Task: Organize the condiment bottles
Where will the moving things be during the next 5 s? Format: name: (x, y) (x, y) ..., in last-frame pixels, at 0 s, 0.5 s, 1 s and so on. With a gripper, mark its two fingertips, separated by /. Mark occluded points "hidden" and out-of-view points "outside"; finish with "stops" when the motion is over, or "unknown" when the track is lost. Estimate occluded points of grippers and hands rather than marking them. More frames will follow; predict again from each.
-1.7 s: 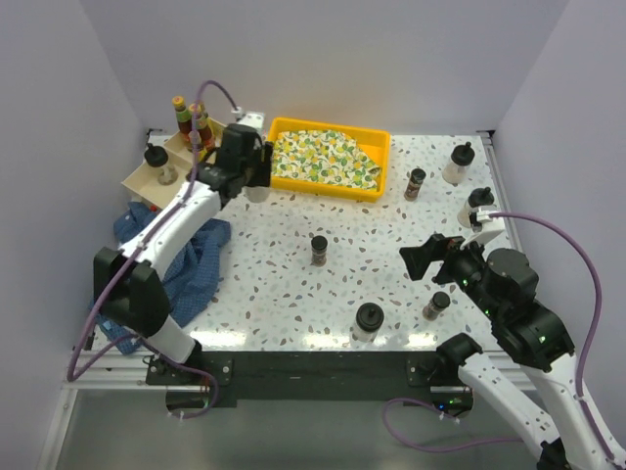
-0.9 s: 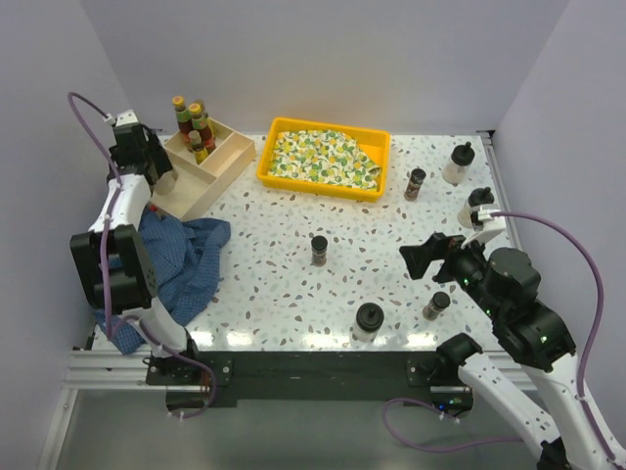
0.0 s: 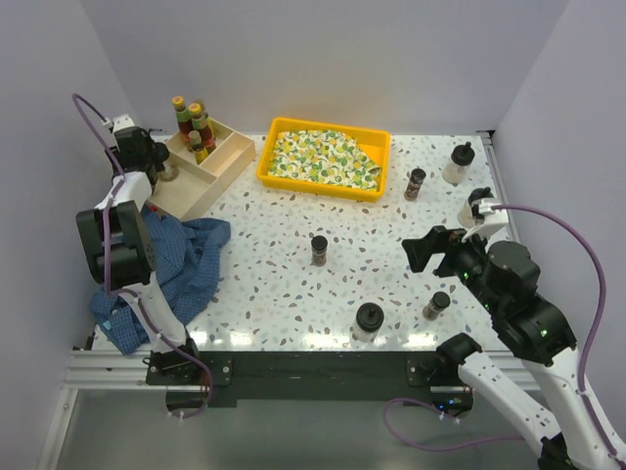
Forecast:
robot's left gripper: (129, 172)/(150, 163) (120, 171)/(150, 157) (155, 153)/(187, 142) (283, 198)/(313, 213) (338, 243)/(359, 271) (364, 287)/(378, 322) (363, 296)/(376, 329) (361, 300)/(371, 323) (307, 188)/(329, 200) (174, 155)/(199, 152) (151, 170)/(173, 165)
robot's right gripper: (405, 240)/(440, 237) (406, 239)/(441, 236) (409, 243)/(444, 239) (413, 247)/(449, 243) (420, 247)/(458, 245) (421, 248)/(459, 245) (421, 248)/(459, 245) (422, 248)/(460, 245) (423, 248)/(461, 245) (419, 249)/(456, 246) (418, 250)/(454, 246)

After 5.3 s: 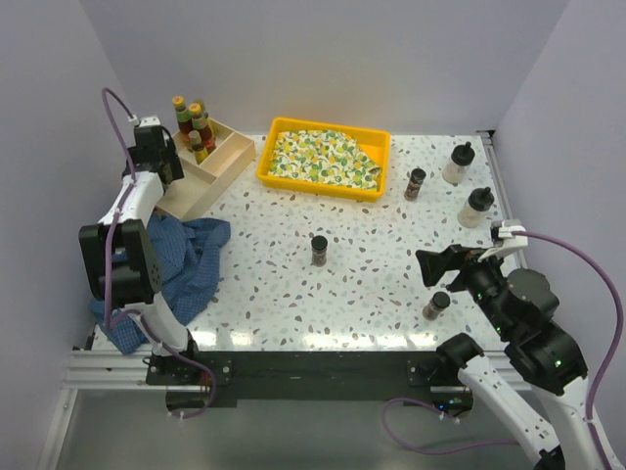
clear squeeze bottle with black cap: (475, 208) (475, 208) (475, 208) (475, 208) (475, 208) (475, 208) (475, 208) (475, 208) (464, 211) (421, 226) (384, 258)
robot's left gripper: (150, 177)/(171, 172) (153, 180)/(173, 175) (157, 170)/(177, 165) (156, 162)/(186, 155) (184, 155)/(215, 150) (262, 187)/(291, 199) (269, 188)/(297, 204) (265, 185)/(294, 200) (263, 184)/(293, 199) (257, 180)/(289, 194) (254, 181)/(286, 195)
robot's right gripper: (419, 250)/(454, 246) (421, 247)/(457, 243) (420, 246)/(455, 243) (419, 245)/(455, 242) (395, 218)/(433, 221) (444, 170)/(481, 182) (463, 183)/(495, 196) (472, 185)/(501, 199) (471, 191)/(491, 200) (418, 206)/(441, 210) (374, 244)/(397, 242)

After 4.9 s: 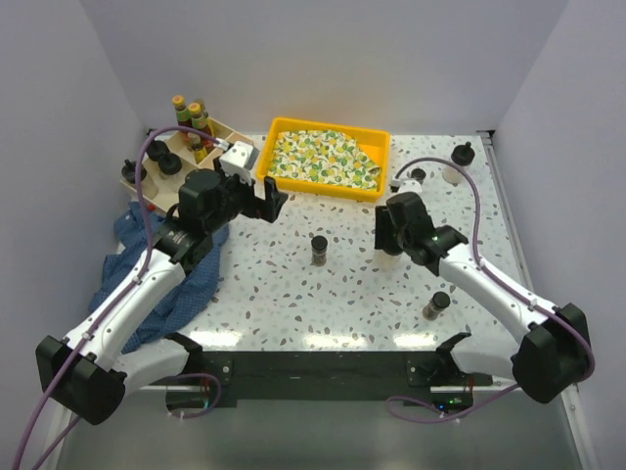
clear squeeze bottle with black cap: (388, 252) (366, 289) (366, 290) (366, 290) (366, 290) (366, 290) hidden hidden hidden hidden hidden
robot's left gripper: (254, 181)/(286, 195) (256, 182)/(287, 196) (279, 193)/(306, 208) (352, 243)/(374, 270) (365, 260)/(385, 289) (363, 270)/(378, 293) (362, 273)/(377, 296) (360, 276)/(374, 296) (368, 233)/(386, 251) (230, 165)/(256, 167) (156, 180)/(179, 171)
robot's right gripper: (380, 236)/(404, 234) (352, 279)/(380, 272) (357, 258)/(393, 254) (402, 253)/(436, 249) (428, 250)/(462, 247) (429, 251)/(463, 248) (429, 253)/(463, 250) (431, 255)/(465, 251) (432, 257)/(466, 254) (429, 259)/(461, 256) (429, 263)/(460, 258)

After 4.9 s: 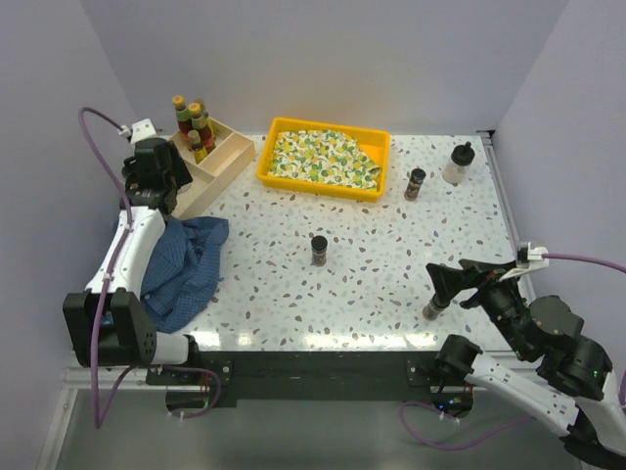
robot's left gripper: (156, 180)/(179, 171) (147, 190)/(167, 179) (148, 191)/(167, 181) (135, 189)/(164, 174) (139, 172)/(169, 155) (212, 167)/(240, 166) (258, 189)/(282, 199) stops
robot's right gripper: (429, 263)/(460, 258) (438, 261)/(468, 256) (438, 260)/(468, 255) (436, 258)/(466, 254) (416, 255)/(450, 251) (365, 246)/(402, 240) (391, 177)/(429, 184) (446, 142)/(478, 156) (446, 148)/(474, 160) (452, 147)/(472, 154) (453, 151)/(473, 157)

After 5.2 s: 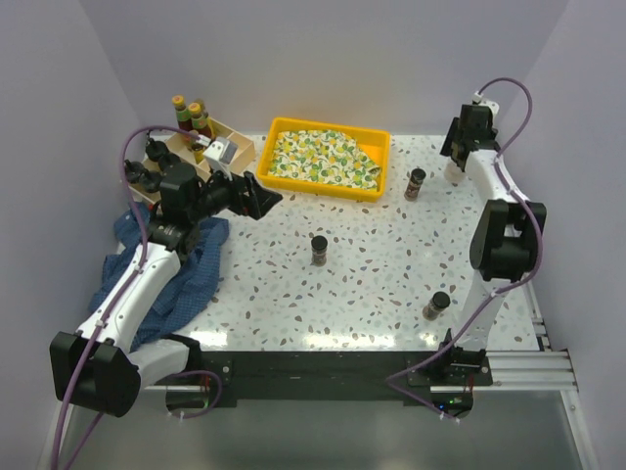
clear squeeze bottle with black cap: (458, 163) (430, 191) (390, 234) (371, 281) hidden (358, 293) (358, 293) (358, 293) hidden (328, 305) hidden
robot's left gripper: (257, 184)/(280, 196) (256, 184)/(280, 195) (247, 183)/(274, 192) (242, 181)/(270, 189) (248, 184)/(275, 193) (305, 225)/(331, 245) (350, 264)/(372, 292) (355, 274)/(374, 299) (352, 278)/(367, 298) (300, 290)/(321, 305) (242, 233)/(268, 236)
robot's right gripper: (454, 149)/(475, 155) (445, 148)/(472, 154) (380, 223)/(405, 219) (357, 285)/(379, 275) (342, 286)/(375, 273) (371, 259)/(406, 249) (410, 253)/(445, 248) (427, 254)/(461, 251) (429, 253)/(464, 251) (423, 255)/(457, 252) (418, 258)/(452, 254)

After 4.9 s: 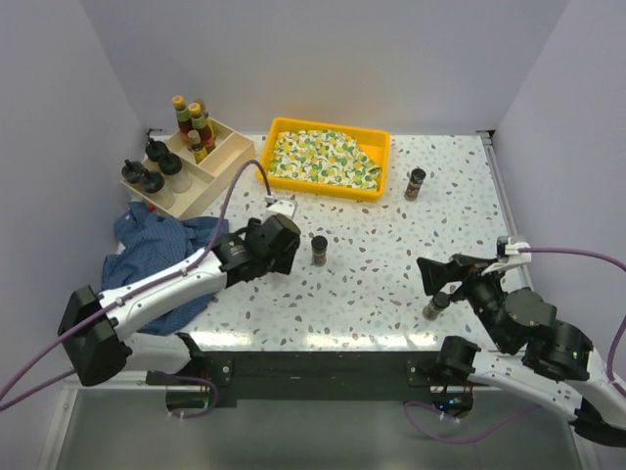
robot's left gripper: (260, 250)/(285, 257) (174, 181)/(200, 176) (157, 179)/(181, 174) (164, 179)/(187, 175) (169, 185)/(192, 181) (171, 171)/(204, 164) (250, 186)/(282, 196) (301, 224)/(320, 240) (312, 236)/(329, 250) (314, 241)/(324, 250) (309, 209)/(321, 218)
robot's right gripper: (419, 257)/(453, 253) (415, 262)/(447, 256) (411, 265)/(441, 258) (404, 266)/(435, 258) (405, 265)/(436, 258) (392, 266)/(426, 261) (388, 270)/(426, 272) (384, 273)/(419, 268) (386, 273)/(420, 267) stops

